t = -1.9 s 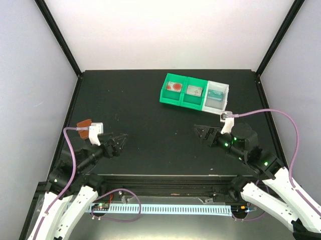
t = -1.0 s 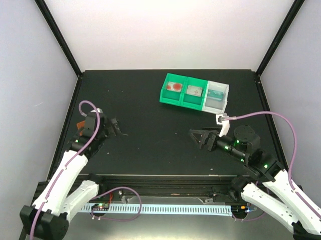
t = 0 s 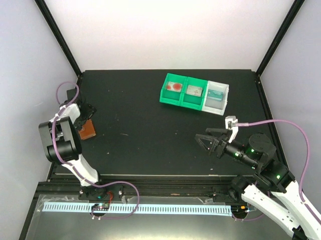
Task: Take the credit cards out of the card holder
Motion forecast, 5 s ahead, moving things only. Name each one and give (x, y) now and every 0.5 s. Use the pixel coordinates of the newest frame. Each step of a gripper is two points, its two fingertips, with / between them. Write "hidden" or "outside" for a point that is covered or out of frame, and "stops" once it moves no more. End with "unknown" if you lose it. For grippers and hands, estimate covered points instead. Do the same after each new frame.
brown leather card holder: (87, 130) (90, 130) (95, 131) (118, 134) (138, 142) (141, 143) (142, 143) (151, 144) (156, 145) stops
robot's left gripper: (80, 127)/(91, 113) (83, 128)/(94, 114) (95, 130)/(106, 117) (116, 131)/(129, 120) (139, 137)/(153, 128) (128, 135)/(143, 131) (132, 140)/(144, 138) (143, 144)/(151, 143) (148, 148)/(156, 146) (144, 148)/(152, 146) (147, 149)/(152, 148)
robot's right gripper: (196, 136)/(206, 130) (195, 135)/(206, 130) (197, 137)/(208, 132) (197, 138)/(209, 133) (198, 138)/(210, 134) (197, 139)/(209, 135) (195, 140)/(207, 137) (192, 143)/(203, 142) (184, 145)/(189, 145) (169, 135)/(174, 135) (161, 141)/(166, 141)

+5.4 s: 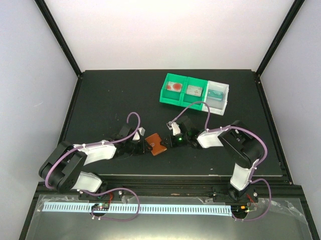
brown leather card holder: (156, 145) (159, 146) (164, 146) (167, 147) (167, 148) (168, 151) stops
robot's left gripper: (148, 149)/(152, 149) (145, 148)/(151, 147) (155, 145)/(164, 145) (157, 149)/(164, 149) (158, 149)/(163, 149) (157, 150)/(158, 150) (159, 151)/(160, 151) (161, 149)/(161, 149) (160, 149)/(161, 149) (159, 150)/(160, 150) (152, 152)/(152, 152)
robot's right gripper: (161, 143)/(163, 143) (166, 144)/(166, 144) (171, 145)/(171, 145) (172, 147)/(172, 147) (172, 147)/(172, 147) (174, 149)/(174, 149) (175, 152)/(183, 150) (168, 156)/(178, 153) (171, 153)/(179, 150) (178, 148)/(181, 147) (184, 151)/(184, 151)

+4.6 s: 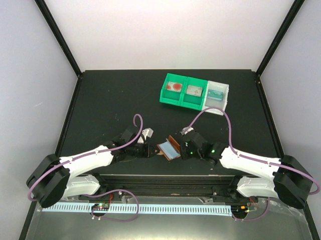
brown leather card holder: (170, 149) (170, 152) (170, 156) (171, 156) (172, 157) (173, 160) (174, 161) (172, 161) (171, 159) stops
robot's left gripper: (158, 151)/(159, 151) (148, 154)/(150, 154) (148, 154)/(156, 153) (157, 155)/(162, 154) (160, 154)/(161, 154) (162, 157)/(164, 157) (164, 156)/(164, 156) (160, 158)/(161, 158) (160, 156)/(160, 156) stops
robot's right gripper: (180, 147)/(181, 147) (186, 156)/(186, 156) (186, 161)/(186, 161) (186, 160)/(186, 160) (183, 159)/(188, 158) (173, 151)/(180, 150) (168, 155)/(174, 154) (165, 159)/(173, 158) (162, 160)/(172, 160) (161, 160)/(171, 159) (167, 159)/(175, 158)

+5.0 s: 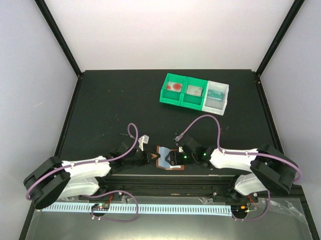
robot's left gripper: (159, 156)/(159, 156) (159, 156)/(159, 156) (159, 156)/(159, 156) (159, 156)/(159, 156) (159, 156)/(159, 156) (159, 156)/(159, 156) (159, 157)/(159, 157) (159, 157)/(159, 157) (159, 157)/(159, 157) (153, 160)/(157, 158) (151, 157)/(155, 156)
robot's right gripper: (166, 159)/(174, 158) (163, 156)/(174, 155) (160, 159)/(171, 158) (162, 160)/(170, 158) (162, 159)/(171, 158) (163, 159)/(171, 157) (168, 158)/(173, 157) (179, 154)/(183, 153) (169, 154)/(172, 153) (173, 160)/(176, 159) (172, 158)/(174, 157)

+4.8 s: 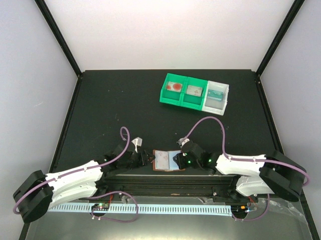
robot's left gripper: (149, 159)/(155, 157) (152, 156)/(156, 155) (150, 154)/(157, 153) (154, 153)/(164, 152) (156, 156)/(166, 155) (159, 158)/(163, 157) (162, 158)/(165, 158) (164, 157)/(167, 157) (167, 159)/(171, 159) (168, 159)/(172, 159) (163, 159)/(168, 158)
robot's right gripper: (173, 159)/(176, 158) (169, 160)/(171, 159) (168, 160)/(170, 159) (167, 159)/(169, 159) (167, 159)/(168, 159) (167, 159)/(168, 159) (167, 159)/(168, 159) (168, 159)/(168, 159) (170, 158)/(171, 158) (177, 154)/(179, 154) (175, 157)/(176, 157)

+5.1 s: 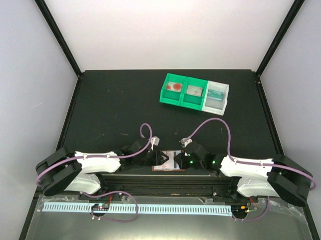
white credit card with black stripe: (172, 160) (171, 160) (171, 160) (171, 160) (171, 160) (170, 160) (167, 160) (164, 155) (162, 151) (162, 150) (158, 145)
robot's left gripper: (163, 159)/(168, 158) (164, 159)/(169, 159) (165, 159)/(167, 159) (165, 159)/(165, 159) (164, 159)/(168, 159) (167, 159)/(168, 159) (164, 159)/(164, 159) (159, 156)/(159, 156) (158, 151)/(158, 151) stops
robot's right gripper: (174, 158)/(176, 158) (174, 160)/(175, 160) (174, 160)/(175, 159) (175, 159)/(176, 159) (175, 159)/(176, 159) (176, 159)/(176, 159) (176, 158)/(176, 158) (176, 158)/(178, 158) (175, 150)/(178, 149) (175, 151)/(178, 149) (170, 152)/(173, 151)

